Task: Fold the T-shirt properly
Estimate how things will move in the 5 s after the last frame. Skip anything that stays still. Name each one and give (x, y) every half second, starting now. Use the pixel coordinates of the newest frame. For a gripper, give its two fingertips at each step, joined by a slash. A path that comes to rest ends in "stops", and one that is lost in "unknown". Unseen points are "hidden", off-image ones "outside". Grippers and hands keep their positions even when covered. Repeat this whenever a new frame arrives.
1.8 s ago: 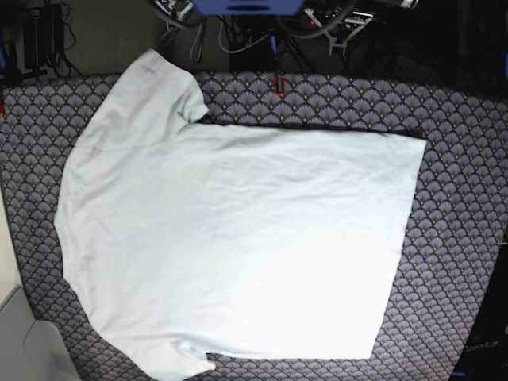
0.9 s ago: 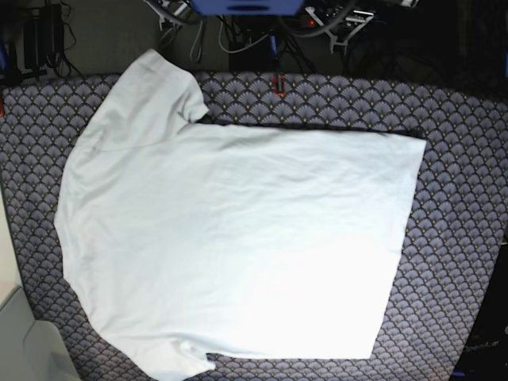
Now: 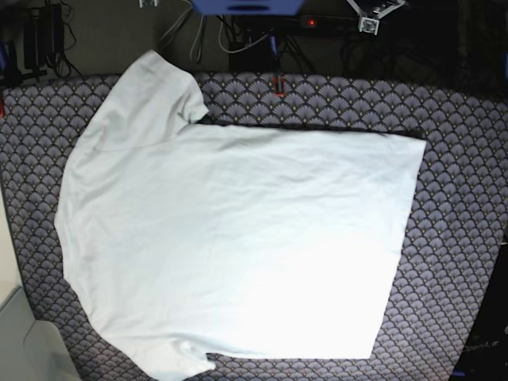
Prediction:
robot's left gripper: (357, 15)/(357, 15) (385, 53)/(385, 53) (398, 90)/(379, 87) (422, 101)/(393, 99) (430, 108)/(402, 106) (433, 108)/(405, 107) (440, 108)/(412, 107) (445, 115)/(417, 115) (445, 137)/(410, 140) (437, 147)/(406, 154) (424, 145)/(400, 151)
robot's right gripper: outside (116, 28)/(114, 28) (130, 83)/(111, 86) (144, 108)/(123, 110) (125, 95)/(106, 97) (121, 92)/(104, 93) (137, 103)/(120, 104) (143, 104)/(135, 104) (139, 103)/(138, 103) stops

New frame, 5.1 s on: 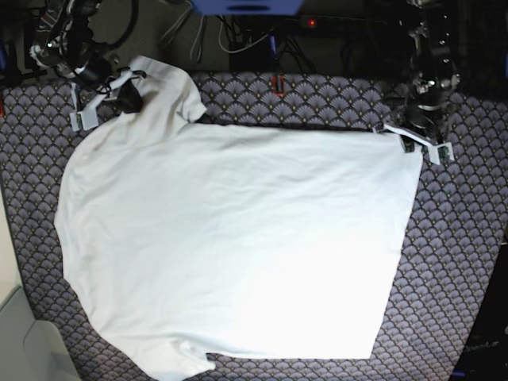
white T-shirt: (226, 233) (228, 226) (233, 207) (234, 206) (231, 222) (233, 235) (233, 242) (232, 248) (231, 253) stops
robot's left gripper: (415, 147)/(406, 150) (415, 146)/(413, 147) (417, 119)/(416, 119) (436, 114)/(434, 115) (415, 147)/(413, 147) (437, 184)/(436, 184) (414, 215)/(412, 215) (419, 235)/(417, 235) (424, 260)/(422, 260) (406, 261)/(404, 261) (409, 261)/(407, 261)
robot's right gripper: (138, 103)/(137, 103) (130, 97)/(128, 97) (117, 78)/(115, 78) (103, 92)/(102, 93) (90, 148)/(88, 149) (99, 172)/(97, 173) (97, 206)/(96, 207) (99, 237)/(97, 238) (119, 239)/(118, 240) (114, 249)/(112, 250) (110, 259)/(109, 260)

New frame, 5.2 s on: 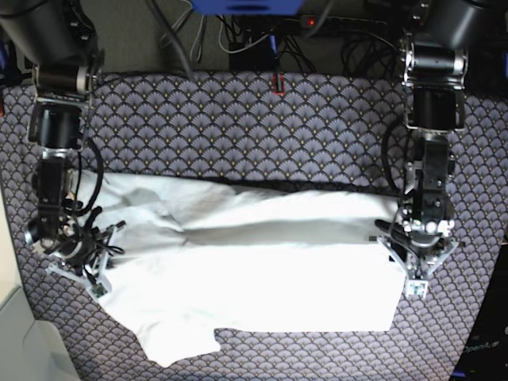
white T-shirt: (229, 256) (229, 257) (229, 257) (229, 257) (229, 257) (229, 257) (229, 256) (230, 255) (230, 252) (236, 226) (243, 197)
robot's left gripper: (414, 262)/(402, 261) (419, 257)/(396, 255) (445, 212)/(422, 213) (440, 217)/(417, 218) (425, 219)/(403, 223) (420, 215)/(399, 219) (410, 216)/(408, 217) (410, 215)/(408, 216) (413, 211)/(411, 211) (425, 186)/(422, 187) (443, 133)/(441, 133)
robot's right gripper: (108, 261)/(107, 262) (111, 263)/(92, 274) (93, 220)/(73, 232) (89, 200)/(69, 210) (90, 195)/(70, 205) (91, 187)/(71, 198) (92, 180)/(72, 190) (87, 182)/(68, 192) (80, 169)/(79, 170) (79, 147)/(77, 148) (71, 121)/(69, 122)

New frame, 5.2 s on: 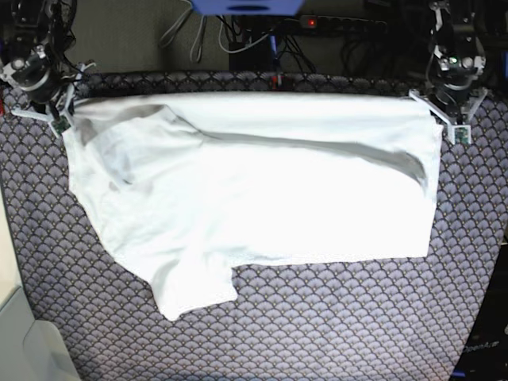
robot's left gripper: (442, 122)/(440, 122) (446, 122)/(440, 122) (461, 126)/(429, 127) (475, 137)/(443, 140) (475, 139)/(443, 142) stops
robot's right gripper: (69, 113)/(67, 114) (80, 100)/(67, 108) (74, 114)/(55, 125) (106, 111)/(88, 124) (109, 127)/(90, 140) (107, 130)/(96, 137) (104, 143)/(102, 144) (126, 166)/(125, 167) (141, 213)/(140, 214) (158, 217)/(157, 218) (150, 214)/(149, 215)

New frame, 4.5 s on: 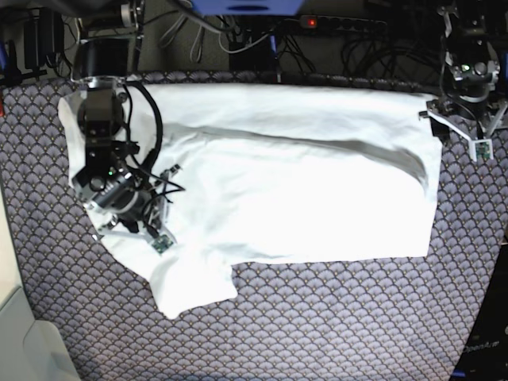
robot's left gripper: (478, 141)/(445, 144) (478, 141)/(445, 144) (477, 141)/(444, 144) (477, 143)/(444, 146) (477, 143)/(444, 147) (478, 146)/(445, 149) (479, 150)/(445, 153) (480, 152)/(447, 155) (480, 146)/(447, 149) (480, 146)/(447, 149) (458, 150)/(429, 149)
robot's right gripper: (158, 217)/(157, 218) (150, 214)/(149, 215) (146, 218)/(126, 234) (127, 157)/(126, 158) (141, 137)/(141, 138) (169, 216)/(169, 216) (140, 142)/(139, 143) (185, 124)/(185, 124) (197, 135)/(197, 135) (208, 171)/(208, 172) (185, 203)/(185, 204)

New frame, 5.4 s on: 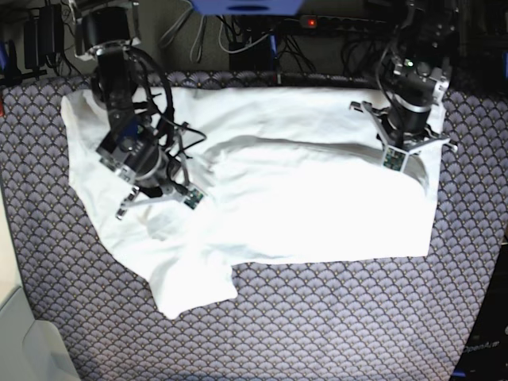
robot's left gripper: (387, 163)/(386, 163) (355, 141)/(354, 140) (336, 141)/(336, 141) (319, 179)/(319, 179) (356, 183)/(355, 183) (344, 158)/(343, 158) (333, 181)/(333, 181) (421, 201)/(421, 201) (447, 243)/(414, 252) (436, 256)/(407, 266) (442, 257)/(414, 266)
robot's right gripper: (167, 185)/(166, 185) (158, 189)/(158, 190) (158, 188)/(157, 189) (155, 177)/(155, 177) (151, 166)/(150, 167) (151, 166)/(151, 167) (151, 162)/(151, 162) (123, 206)/(123, 207) (132, 251)/(119, 264) (161, 278)/(149, 289) (148, 300)/(122, 311)

